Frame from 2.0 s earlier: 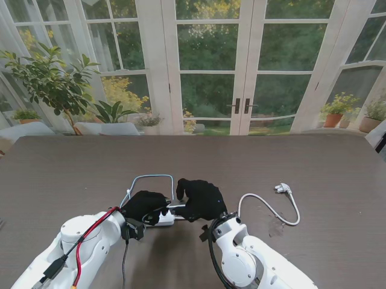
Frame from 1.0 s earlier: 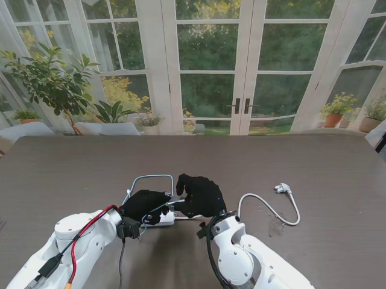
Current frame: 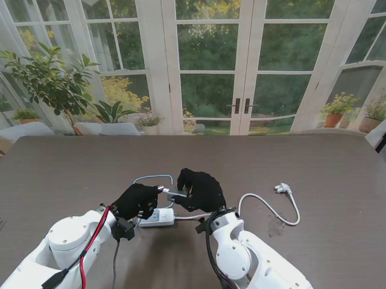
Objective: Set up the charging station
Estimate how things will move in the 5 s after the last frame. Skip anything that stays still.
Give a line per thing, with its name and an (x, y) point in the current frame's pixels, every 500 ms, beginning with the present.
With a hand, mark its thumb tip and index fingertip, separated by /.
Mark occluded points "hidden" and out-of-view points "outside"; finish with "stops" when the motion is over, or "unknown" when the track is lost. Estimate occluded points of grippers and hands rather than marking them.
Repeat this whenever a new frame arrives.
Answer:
grey USB charger adapter: (176, 195) (174, 191) (165, 190) (161, 191) (160, 191) (160, 191) (159, 192) stops
light blue charging cable: (150, 196) (150, 194) (148, 194) (147, 194) (145, 194) (144, 195) (143, 195) (142, 195) (140, 195) stops
left hand: (162, 188)/(156, 197) (160, 184)/(153, 194) (159, 182)/(152, 191) (159, 182)/(151, 191) (158, 183)/(150, 192) (158, 184)/(150, 193) (157, 186)/(150, 194) (157, 187)/(150, 195) (156, 186)/(154, 194) (154, 187)/(156, 193) (148, 194)/(147, 191)
right hand: (171, 199)/(180, 188) (168, 194)/(173, 184) (166, 200)/(170, 176) (158, 204)/(162, 176) (155, 204)/(160, 178) (155, 205)/(161, 179) (155, 206)/(161, 180) (154, 208)/(162, 182) stops

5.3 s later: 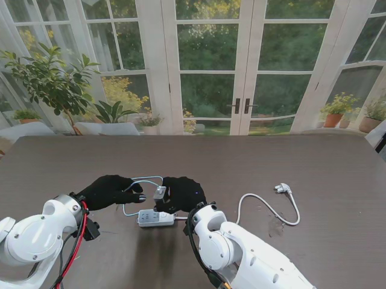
grey USB charger adapter: (160, 194) (160, 195) (160, 196) (159, 198) (155, 201) (152, 204) (151, 207) (151, 207) (150, 205) (151, 207) (153, 207)
light blue charging cable: (138, 193) (136, 193) (139, 194) (141, 195) (142, 197) (143, 199) stops
left hand: (145, 197)/(142, 190) (127, 176)/(122, 167) (128, 205)/(132, 189) (137, 215)/(144, 197) (140, 223)/(148, 205) (141, 227)/(148, 207) stops
right hand: (154, 209)/(163, 183) (155, 209)/(163, 183) (156, 210)/(163, 184) (155, 211)/(162, 186) (151, 214)/(158, 189) (148, 217)/(155, 192) (147, 220)/(153, 194) (147, 220)/(153, 195) (147, 217)/(151, 193) (148, 218)/(151, 193) (150, 218)/(152, 193)

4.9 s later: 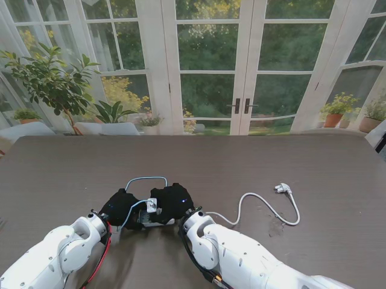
right hand: (150, 218)/(152, 193) (152, 220)/(154, 194) (150, 220)/(152, 195) (152, 221)/(152, 196) (151, 222)/(151, 196) (151, 223)/(150, 197) (151, 224)/(148, 197) (154, 224)/(147, 198) (160, 218)/(156, 191) (173, 218)/(164, 204) (175, 221)/(164, 211)

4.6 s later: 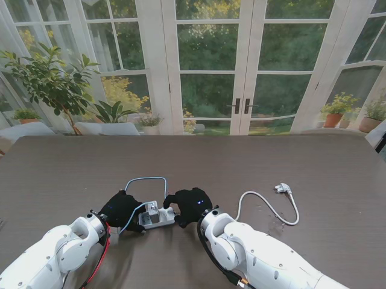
left hand: (145, 231)/(146, 208) (144, 232)/(146, 208) (144, 232)/(146, 208) (144, 232)/(146, 208) (144, 232)/(145, 208) (144, 232)/(144, 208) (144, 232)/(144, 208) (145, 230)/(144, 209) (143, 223)/(143, 204) (137, 206)/(141, 190) (139, 191)/(138, 173)
right hand: (176, 219)/(165, 207) (175, 222)/(163, 213) (174, 222)/(163, 213) (173, 223)/(163, 214) (171, 223)/(162, 214) (170, 223)/(162, 214) (166, 222)/(162, 214) (165, 221)/(164, 209) (165, 217)/(166, 201) (166, 205)/(168, 190) (177, 187)/(178, 172)

